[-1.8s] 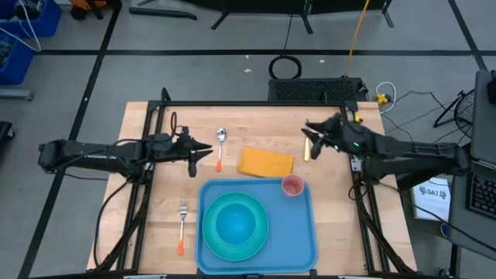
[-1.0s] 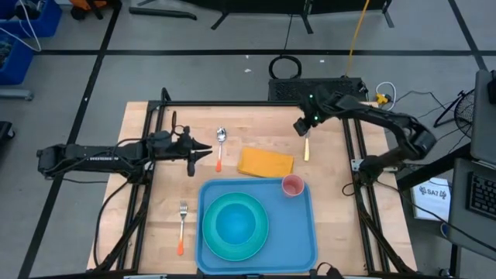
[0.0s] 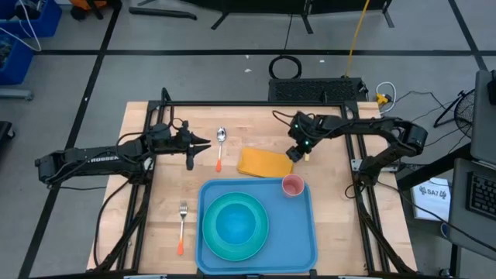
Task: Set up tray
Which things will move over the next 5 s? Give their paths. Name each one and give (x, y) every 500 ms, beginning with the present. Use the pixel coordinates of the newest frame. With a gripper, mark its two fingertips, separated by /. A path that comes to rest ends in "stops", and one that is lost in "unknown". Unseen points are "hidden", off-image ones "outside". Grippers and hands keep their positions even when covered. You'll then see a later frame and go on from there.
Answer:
yellow napkin: (265, 163) (265, 163) (264, 163) (263, 164) (263, 164) (256, 150) (266, 158) (277, 192) (289, 230) (304, 247) (308, 244)
robot's right gripper: (290, 158)/(294, 155) (290, 160)/(294, 157) (284, 160)/(287, 158) (284, 162)/(288, 160) (284, 162)/(285, 161) (272, 138)/(272, 137) (266, 148)/(266, 148) (274, 185)/(274, 185) (291, 227)/(291, 226) (309, 239)/(309, 239) (292, 233)/(292, 233)

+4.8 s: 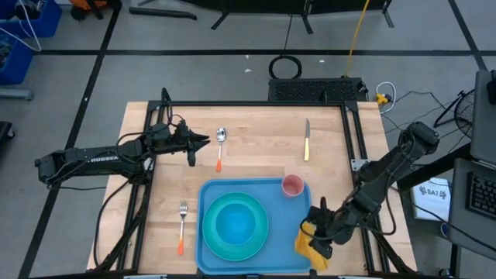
yellow napkin: (311, 246) (303, 240) (295, 233) (290, 230) (296, 236) (298, 237) (299, 237) (299, 237) (292, 227) (285, 216) (289, 223)
robot's right gripper: (309, 244)/(309, 244) (282, 204)/(283, 204) (289, 217)/(289, 217) (306, 242)/(306, 242) (307, 248)/(308, 246) (301, 237)/(305, 232) (291, 237)/(292, 234) (298, 238)/(298, 238) (286, 223)/(286, 223) (283, 223)/(283, 223) (296, 228)/(296, 228)

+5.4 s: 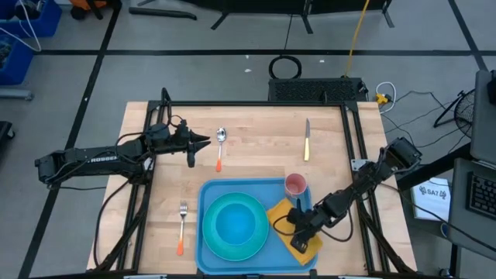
yellow napkin: (295, 231) (294, 231) (293, 235) (289, 236) (283, 230) (283, 226) (282, 223) (283, 222) (284, 224) (286, 227) (287, 230)
robot's right gripper: (294, 241)/(294, 241) (301, 236)/(301, 236) (311, 248)/(311, 248) (301, 245)/(301, 245) (288, 240)/(288, 240) (287, 229)/(287, 229) (279, 214)/(279, 214) (281, 215)/(281, 215) (285, 222)/(285, 222) (287, 229)/(287, 229) (276, 214)/(276, 214)

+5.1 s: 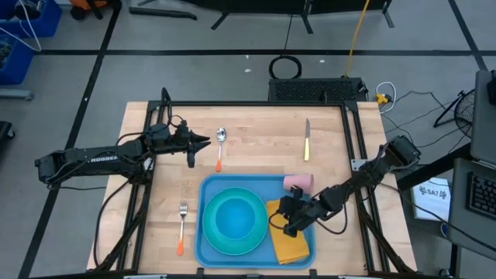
pink cup: (299, 184) (290, 160) (267, 157) (249, 158) (246, 157) (256, 156) (265, 155) (267, 157) (273, 164) (275, 158) (278, 162)
robot's right gripper: (277, 212)/(277, 212) (281, 206)/(281, 206) (289, 203)/(289, 203) (284, 202)/(284, 202) (270, 155)/(272, 150) (272, 133)/(274, 128) (266, 143)/(267, 136) (267, 150)/(268, 143) (272, 158)/(272, 156) (273, 148)/(273, 148) (280, 172)/(280, 172)

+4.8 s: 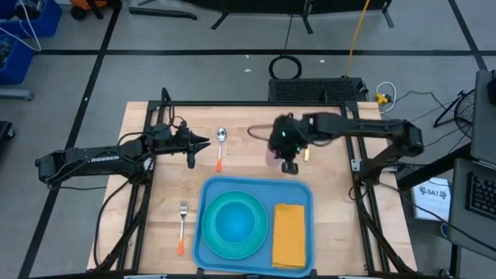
pink cup: (276, 154) (282, 177) (285, 186) (286, 187) (286, 187) (286, 187) (285, 188) (286, 189) stops
robot's right gripper: (276, 158)/(276, 158) (281, 187)/(281, 187) (287, 192)/(287, 192) (290, 189)/(290, 189) (296, 190)/(296, 190) (288, 195)/(288, 195) (288, 199)/(288, 195) (290, 197)/(290, 196) (290, 191)/(290, 191) (297, 198)/(297, 197) (294, 200)/(294, 199)

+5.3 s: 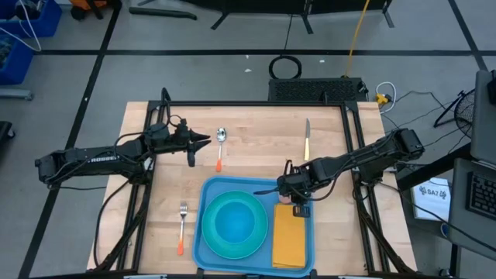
robot's left gripper: (210, 137)/(211, 141) (210, 137)/(211, 141) (210, 137)/(211, 141) (210, 137)/(211, 141) (211, 137)/(211, 141) (211, 140)/(212, 143) (209, 155)/(209, 158) (192, 198)/(192, 200) (173, 234)/(173, 234) (171, 234)/(171, 234) (178, 225)/(182, 226)
robot's right gripper: (293, 201)/(293, 199) (290, 201)/(290, 196) (288, 202)/(289, 195) (284, 203)/(285, 195) (279, 186)/(280, 176) (303, 159)/(304, 149) (307, 154)/(309, 145) stops

